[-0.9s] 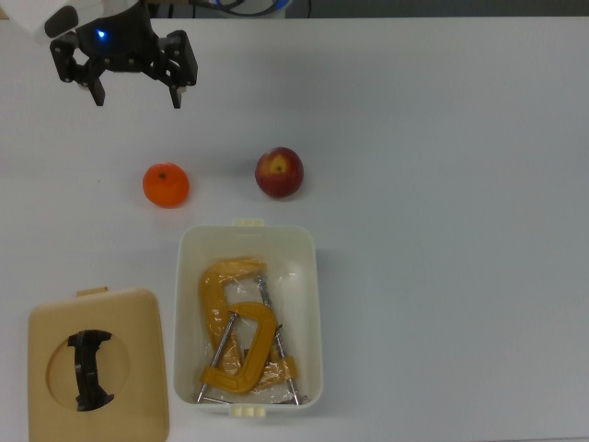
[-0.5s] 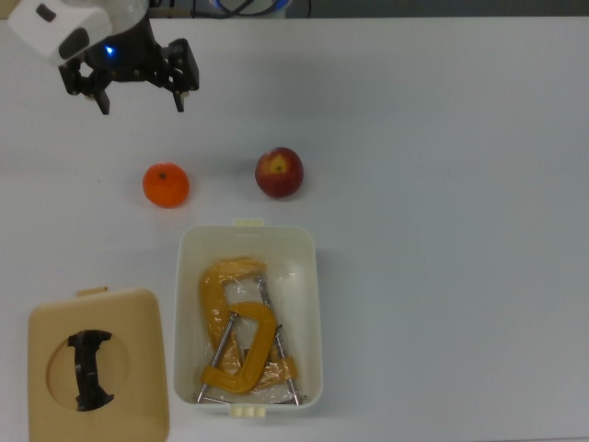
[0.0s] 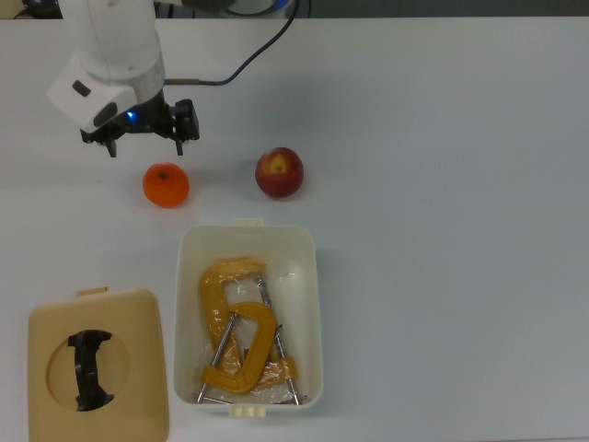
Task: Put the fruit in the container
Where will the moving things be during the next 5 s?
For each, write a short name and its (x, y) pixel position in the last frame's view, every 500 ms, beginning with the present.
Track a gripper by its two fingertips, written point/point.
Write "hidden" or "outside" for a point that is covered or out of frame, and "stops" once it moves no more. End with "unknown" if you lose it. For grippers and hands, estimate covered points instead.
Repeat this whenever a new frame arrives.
orange: (166, 185) (166, 185) (162, 186) (159, 188) (162, 186) (211, 210) (229, 265) (228, 285) stops
gripper: (118, 153)/(179, 152) (124, 169)/(179, 169) (136, 181)/(189, 183) (142, 186)/(188, 187) (133, 176)/(183, 181) (176, 189)/(230, 198) (209, 246)/(259, 263) (202, 213)/(263, 230) (243, 150)/(301, 155) (258, 164)/(309, 166) (256, 177)/(302, 179)

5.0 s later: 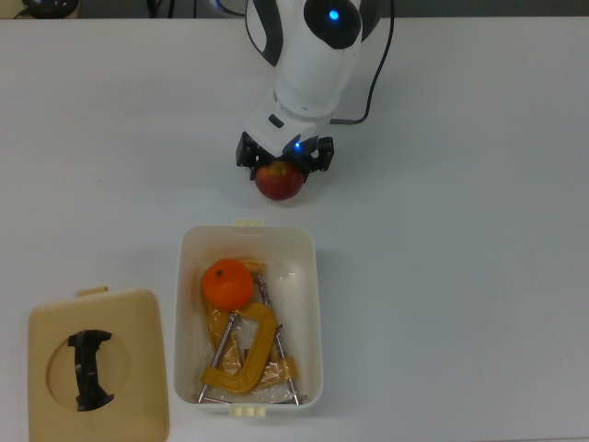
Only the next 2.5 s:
red apple: (279, 175) (267, 179) (240, 226) (277, 267) (285, 275) (285, 275)
gripper: (256, 177)/(302, 180) (242, 179)/(299, 187) (220, 222)/(275, 236) (210, 229)/(270, 248) (205, 155)/(267, 162) (166, 119)/(230, 126)

